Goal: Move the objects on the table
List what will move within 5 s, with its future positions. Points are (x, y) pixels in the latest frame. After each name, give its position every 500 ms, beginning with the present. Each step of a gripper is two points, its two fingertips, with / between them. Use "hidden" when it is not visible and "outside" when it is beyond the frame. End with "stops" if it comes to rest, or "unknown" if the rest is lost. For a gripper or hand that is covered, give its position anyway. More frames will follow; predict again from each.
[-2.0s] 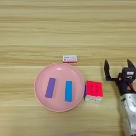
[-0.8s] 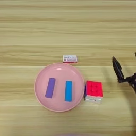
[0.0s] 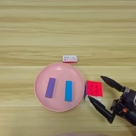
Rubik's cube: (94, 92) (94, 92) (93, 93) (101, 83) (113, 71) (120, 64) (121, 62) stops
black robot gripper: (88, 96)/(101, 76) (83, 91)/(96, 73) (82, 99)/(93, 81) (91, 85)/(102, 74) (103, 69)/(117, 64) (111, 61)/(125, 58) (112, 58)/(129, 57) (111, 58)/(132, 55) (108, 51)/(131, 46) (87, 54)/(105, 43) (68, 65)/(81, 50)

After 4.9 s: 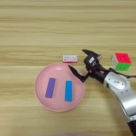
Rubik's cube: (121, 62) (121, 62) (121, 62) (121, 62) (122, 62) (122, 62) (124, 61) (128, 60) (133, 59) stops
pink plate: (59, 87) (59, 87) (59, 86) (68, 82) (78, 79) (88, 77) (95, 74) (102, 72) (110, 69) stops
purple block: (50, 88) (50, 88) (50, 86) (58, 81) (68, 78) (78, 75) (85, 71) (92, 68) (100, 64) stops
blue block: (68, 91) (68, 91) (68, 91) (75, 88) (84, 86) (93, 84) (100, 81) (105, 79) (112, 76) stops
black robot gripper: (68, 65)/(82, 50) (64, 66)/(76, 52) (65, 69)/(77, 54) (75, 68)/(87, 53) (87, 66)/(100, 52) (99, 64)/(113, 52) (108, 63)/(123, 51) (117, 63)/(131, 51) (124, 62)/(135, 51) (111, 50)/(130, 39) (80, 41)/(94, 27)

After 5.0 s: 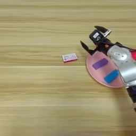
small white and red box: (70, 58) (70, 58) (69, 59) (68, 60) (68, 65) (68, 71) (69, 76) (71, 81) (71, 81) stops
black robot gripper: (80, 41)/(95, 27) (74, 46)/(85, 32) (70, 49)/(80, 35) (69, 51)/(79, 36) (68, 55)/(77, 40) (68, 60)/(75, 43) (69, 65)/(76, 47) (74, 68)/(82, 50) (96, 64)/(107, 49) (117, 61)/(131, 48) (120, 64)/(135, 50)

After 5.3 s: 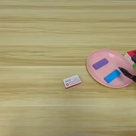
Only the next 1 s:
black robot gripper: (119, 67)/(135, 52) (118, 73)/(130, 55) (118, 78)/(125, 59)

